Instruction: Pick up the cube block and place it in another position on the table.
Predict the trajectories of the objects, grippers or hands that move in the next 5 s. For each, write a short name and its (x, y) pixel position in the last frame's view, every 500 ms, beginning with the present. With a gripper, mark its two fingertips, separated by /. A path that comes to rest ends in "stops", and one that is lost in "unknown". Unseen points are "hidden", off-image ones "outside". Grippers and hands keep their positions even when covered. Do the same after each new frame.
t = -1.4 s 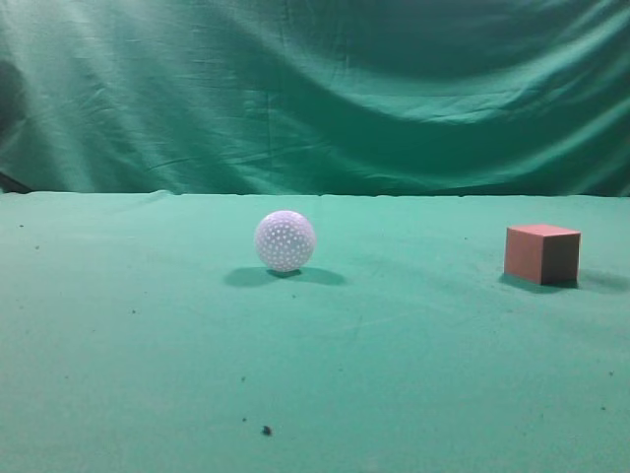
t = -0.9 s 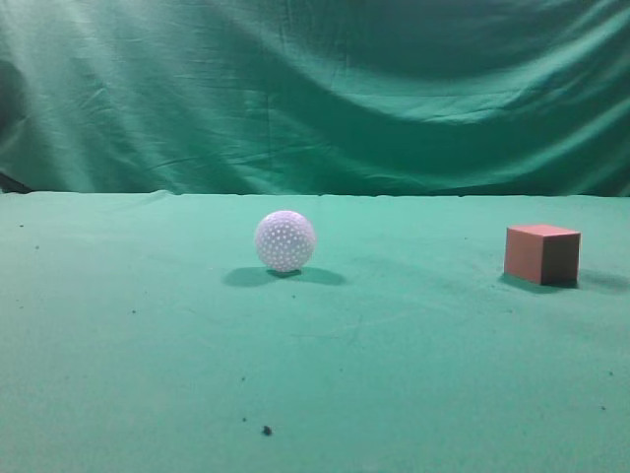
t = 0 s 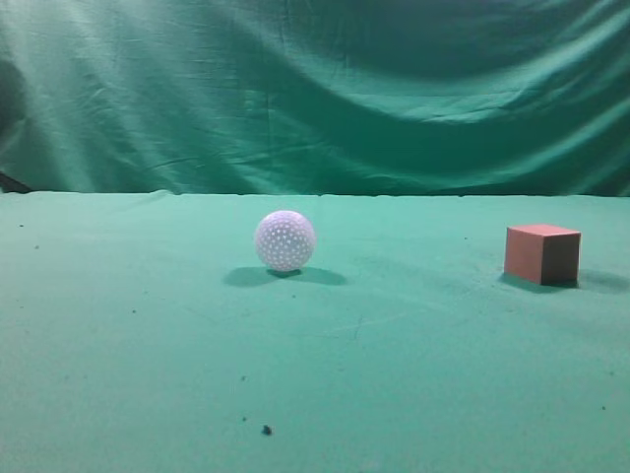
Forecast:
red cube block: (542, 254) (542, 254) (542, 254) (542, 254) (538, 255) (522, 199) (505, 178) (491, 197) (478, 215) stops
black robot gripper: outside outside outside (578, 128)/(626, 125) (524, 226)/(586, 218) (503, 197)/(550, 191) (492, 141)/(531, 138) (488, 106)/(516, 105) (485, 75)/(502, 75) outside outside

